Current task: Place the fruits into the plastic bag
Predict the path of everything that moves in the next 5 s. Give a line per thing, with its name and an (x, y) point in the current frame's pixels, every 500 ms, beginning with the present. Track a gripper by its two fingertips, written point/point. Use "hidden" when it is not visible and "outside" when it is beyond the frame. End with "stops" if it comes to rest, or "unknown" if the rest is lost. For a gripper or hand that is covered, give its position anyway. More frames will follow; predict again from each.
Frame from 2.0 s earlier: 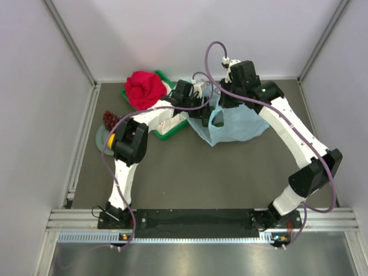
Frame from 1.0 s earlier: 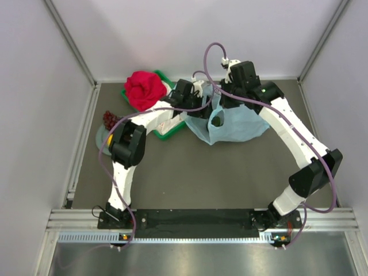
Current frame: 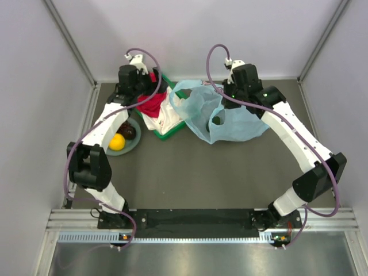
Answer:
bunch of red grapes: (116, 122) (116, 122) (116, 122) (116, 122) (116, 122) (116, 122) (115, 122) (113, 119) (110, 113) (114, 103) (124, 87)
robot's left gripper: (152, 86)/(168, 84) (112, 105)/(128, 94) (94, 123)/(107, 108) (101, 132)/(113, 118) (107, 132)/(118, 119) (109, 130)/(118, 119) (110, 127)/(116, 120) (106, 119)/(110, 113) (102, 112)/(106, 106) (98, 100)/(103, 95) (119, 82)/(125, 79)

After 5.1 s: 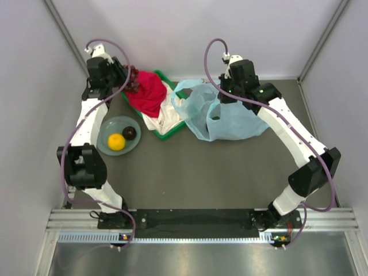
bunch of red grapes: (129, 80) (184, 76) (200, 93) (203, 104) (208, 107) (208, 105) (209, 110) (210, 117) stops
robot's left gripper: (123, 74)/(129, 72) (179, 68)/(184, 68) (196, 84)/(201, 85) (204, 96)/(208, 98) (211, 99)/(215, 100) (209, 97)/(213, 99) (208, 102)/(214, 104) (206, 106)/(217, 109) (203, 100)/(215, 104) (202, 95)/(214, 101) (205, 109)/(215, 114)

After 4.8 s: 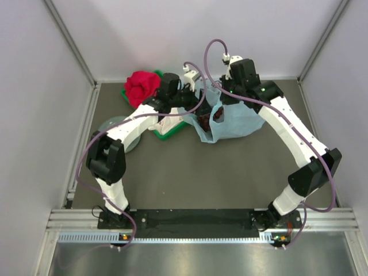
orange: hidden hidden (116, 141) (116, 141) (116, 141) (116, 141) (116, 141) (116, 141) (116, 142) (114, 141) (111, 128)
robot's left gripper: (203, 105)/(214, 111) (206, 108)/(215, 113) (188, 89)/(199, 95) (139, 76)/(154, 76) (109, 107)/(126, 98) (103, 138)/(118, 126) (106, 144)/(121, 134) (107, 146)/(122, 136) (108, 147)/(121, 138) (107, 147)/(119, 137) (103, 132)/(116, 123)
robot's right gripper: (221, 98)/(221, 98) (220, 99)/(220, 99) (220, 99)/(220, 99) (219, 99)/(219, 99) (219, 99)/(219, 99) (218, 101)/(218, 101) (218, 106)/(218, 106) stops

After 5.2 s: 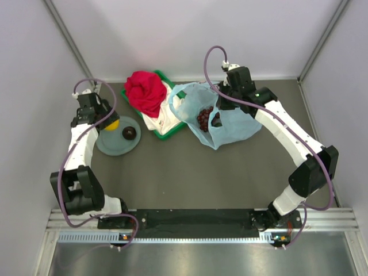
orange: (110, 122) (126, 99) (155, 75) (201, 90) (206, 104) (215, 105) (216, 112) (220, 112) (221, 112) hidden (246, 123)
robot's left gripper: (102, 126)/(116, 117) (119, 102)/(134, 95) (148, 77)/(164, 74) (196, 88)/(207, 91) (201, 102)/(212, 104) (210, 103)/(221, 106) (210, 111)/(221, 114) (218, 109)/(227, 112) (217, 110)/(227, 113) (216, 107)/(227, 111) (212, 110)/(222, 116)
robot's right gripper: (217, 104)/(217, 104) (218, 105)/(218, 105) (218, 105)/(218, 105) (219, 104)/(219, 104) (223, 104)/(223, 104) (224, 104)/(224, 104) (224, 106)/(224, 106) (225, 107)/(226, 107) (225, 106)/(225, 106) stops

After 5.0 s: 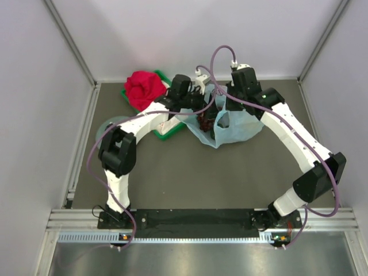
dark purple round fruit: hidden hidden (129, 133) (129, 133) (129, 133) (129, 133) (129, 133) (129, 133) (128, 132) (128, 121) (140, 108)
robot's left gripper: (211, 110)/(222, 116) (200, 109)/(212, 117) (181, 105)/(197, 112) (141, 94)/(160, 93) (112, 108)/(129, 99) (116, 130)/(130, 120) (121, 137)/(135, 127) (125, 138)/(138, 129) (125, 138)/(136, 131) (123, 125)/(134, 119) (140, 106)/(152, 103)

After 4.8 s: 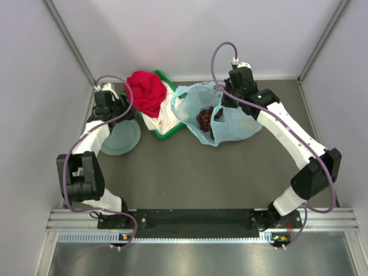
dark purple round fruit: (129, 113) (152, 103) (177, 93) (200, 104) (214, 111) (220, 117) (224, 119) (226, 117) (226, 117) (226, 117) hidden
robot's left gripper: (125, 116)/(137, 110) (155, 99)/(167, 99) (174, 91)/(185, 94) (203, 99)/(213, 104) (208, 114)/(217, 118) (215, 117)/(223, 121) (215, 115)/(225, 121) (209, 110)/(221, 117) (180, 102)/(195, 112) (161, 102)/(177, 106) (177, 107)/(177, 107)
robot's right gripper: (223, 100)/(223, 100) (224, 101)/(224, 101) (224, 102)/(224, 102) (225, 102)/(225, 102) (226, 103)/(226, 103) (230, 106)/(230, 106) (232, 105)/(232, 105) (234, 104)/(234, 104) (232, 104)/(232, 104) (229, 104)/(230, 104) (225, 102)/(231, 103)

